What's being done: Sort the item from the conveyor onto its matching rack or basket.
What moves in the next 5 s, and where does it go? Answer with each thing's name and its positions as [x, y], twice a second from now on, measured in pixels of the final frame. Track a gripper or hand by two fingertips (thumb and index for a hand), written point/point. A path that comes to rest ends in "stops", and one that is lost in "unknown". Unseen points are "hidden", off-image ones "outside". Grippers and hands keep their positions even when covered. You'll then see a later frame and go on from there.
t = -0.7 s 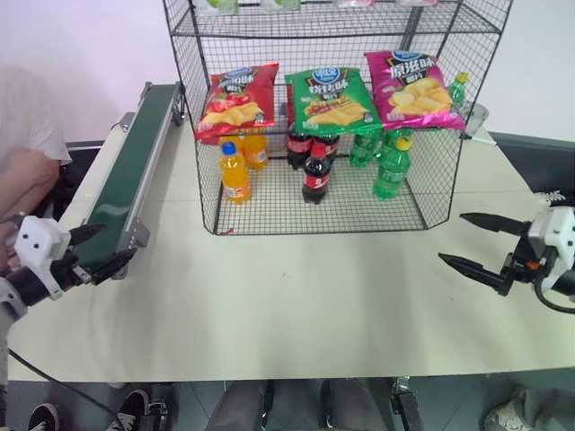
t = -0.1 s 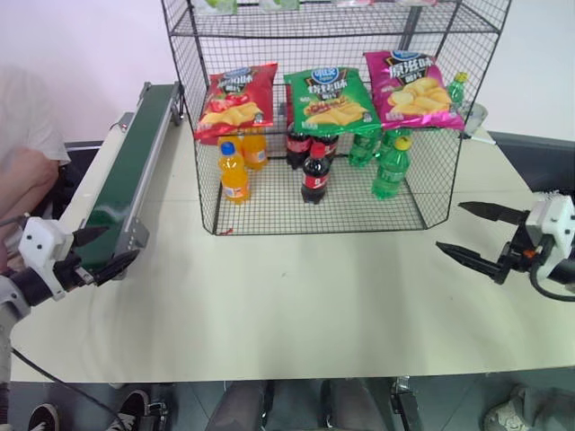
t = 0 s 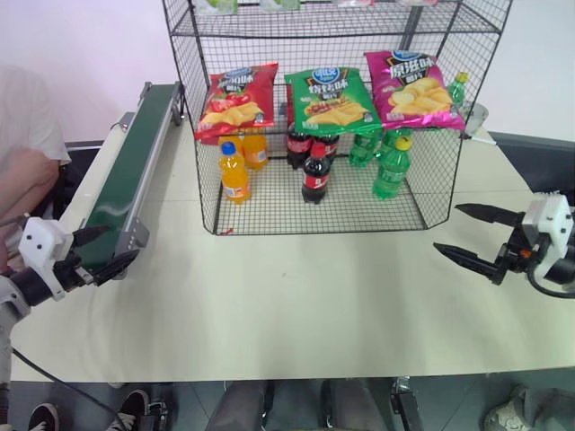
red chip bag: [238, 101] [238, 101] [238, 101] [169, 94] [99, 79] [153, 90] [146, 111] [136, 133] [124, 159] [110, 189] [95, 223]
left gripper: [110, 227]/[140, 250] [108, 224]/[139, 247] [107, 221]/[139, 245] [107, 222]/[139, 246] [106, 225]/[139, 248] [79, 229]/[121, 253] [37, 257]/[89, 272] [23, 268]/[71, 284] [44, 260]/[76, 287] [51, 260]/[81, 286] [61, 258]/[88, 281]
right gripper: [455, 207]/[432, 243] [454, 203]/[432, 241] [454, 200]/[431, 238] [452, 200]/[429, 238] [410, 209]/[393, 249] [335, 224]/[328, 268] [327, 229]/[320, 273] [323, 231]/[317, 275] [328, 230]/[320, 273] [330, 229]/[323, 271] [332, 228]/[325, 270]
human hand: outside outside [124, 90]/[144, 107] [130, 89]/[148, 122] [74, 78]/[86, 87] [141, 101]/[136, 97] [69, 119]/[74, 117] [25, 129]/[37, 128] outside outside outside

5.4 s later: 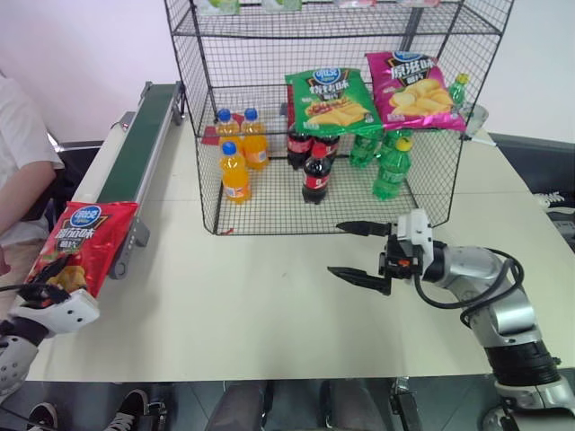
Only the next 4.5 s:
red chip bag: [82, 251] [79, 250] [111, 180] [201, 137] [241, 103] [224, 92] [229, 86] [228, 86] [228, 87] [223, 89]
left gripper: [71, 254]/[83, 272] [73, 260]/[78, 268] [98, 187]/[102, 199] [185, 146]/[188, 156] [228, 112]/[233, 119] [221, 92]/[229, 98] [226, 79]/[237, 88] [222, 77]/[243, 100] [164, 119]/[203, 145] [128, 193]/[168, 214]
right gripper: [335, 225]/[326, 268] [344, 224]/[335, 265] [416, 181]/[394, 219] [428, 174]/[401, 210] [423, 177]/[394, 213] [418, 175]/[390, 211] [417, 176]/[389, 212] [418, 177]/[392, 213] [425, 181]/[401, 220] [437, 192]/[414, 232]

